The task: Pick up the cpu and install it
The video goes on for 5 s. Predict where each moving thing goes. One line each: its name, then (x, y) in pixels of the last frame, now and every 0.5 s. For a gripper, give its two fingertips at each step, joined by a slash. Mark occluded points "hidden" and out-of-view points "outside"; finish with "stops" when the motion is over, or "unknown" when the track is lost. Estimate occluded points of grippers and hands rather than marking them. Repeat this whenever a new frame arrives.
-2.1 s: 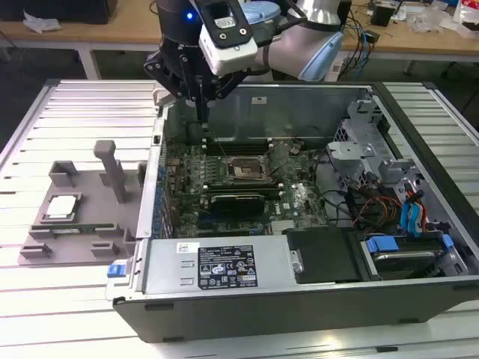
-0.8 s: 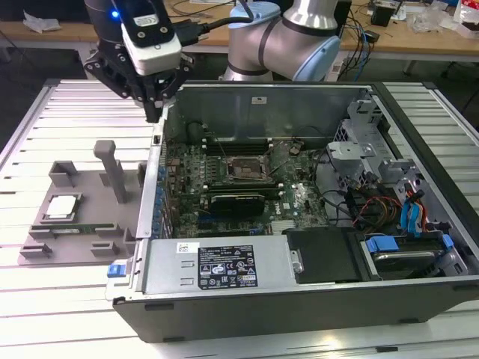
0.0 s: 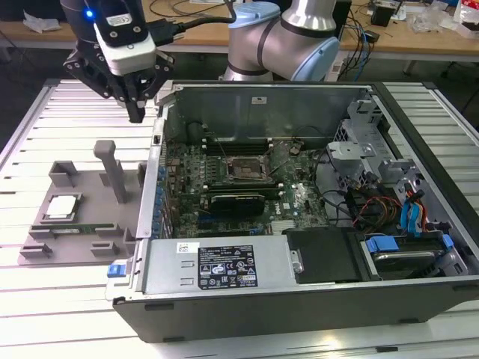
gripper: (145, 128)/(145, 128) (133, 129)/(132, 129) (122, 129)/(122, 129) (112, 129)/(112, 129) (100, 129)/(99, 129) (92, 130)/(92, 130) (84, 130)/(84, 130) (74, 130)/(74, 130) (62, 130)/(62, 130) (49, 131)/(49, 131) (40, 131)/(39, 131)

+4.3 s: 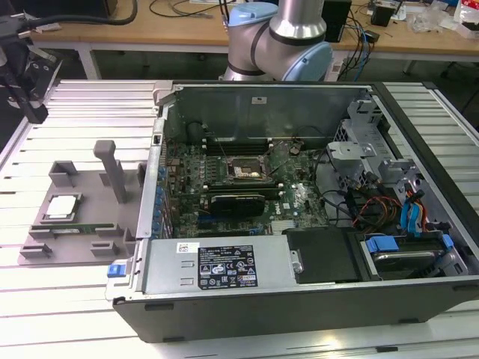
gripper: (54, 130)/(53, 130) (42, 131)/(41, 131) (35, 131)/(35, 131) (34, 131)/(34, 131) (34, 131)/(34, 131) (34, 131)/(34, 131) (39, 131)/(29, 131) (49, 130)/(17, 130) (48, 131)/(16, 132) (50, 131)/(13, 131) (52, 130)/(10, 131)

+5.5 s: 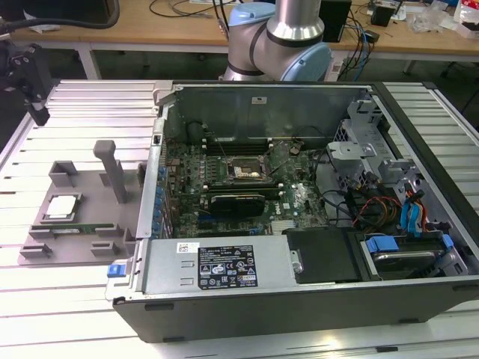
gripper: (54, 132)/(12, 133) (55, 136)/(14, 137) (57, 138)/(16, 139) (58, 140)/(17, 141) (60, 144)/(20, 145) (62, 147)/(22, 148) (63, 149)/(24, 150) (64, 151)/(25, 152) (66, 154)/(27, 155) (67, 156)/(29, 157) (68, 158)/(30, 159)

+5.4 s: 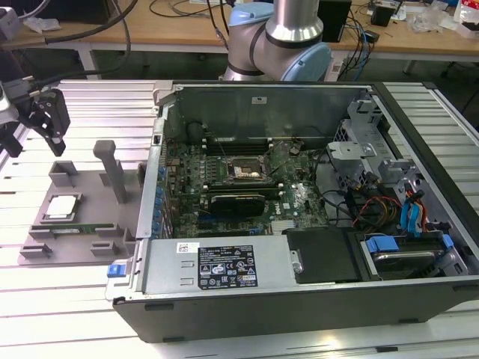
gripper: (69, 160)/(31, 161) (70, 162)/(33, 163) (72, 165)/(34, 166) (73, 167)/(36, 168) (74, 169)/(38, 170) (75, 172)/(39, 173) (77, 174)/(41, 175) (78, 176)/(43, 177) (79, 179)/(44, 180) (81, 181)/(46, 182) (82, 183)/(47, 184)

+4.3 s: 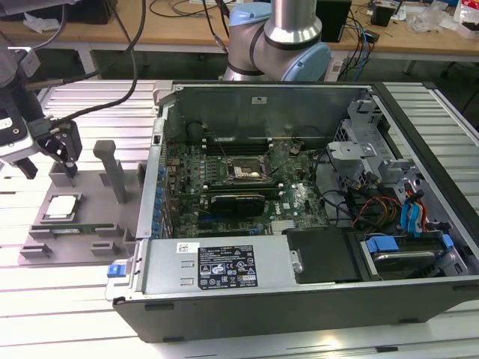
gripper: (80, 180)/(45, 181) (81, 182)/(47, 183) (82, 184)/(48, 185) (84, 187)/(50, 188) (85, 189)/(52, 190) (86, 191)/(53, 192) (87, 193)/(55, 194) (88, 195)/(56, 196) (89, 196)/(57, 197) (90, 198)/(58, 199) (90, 200)/(58, 202)

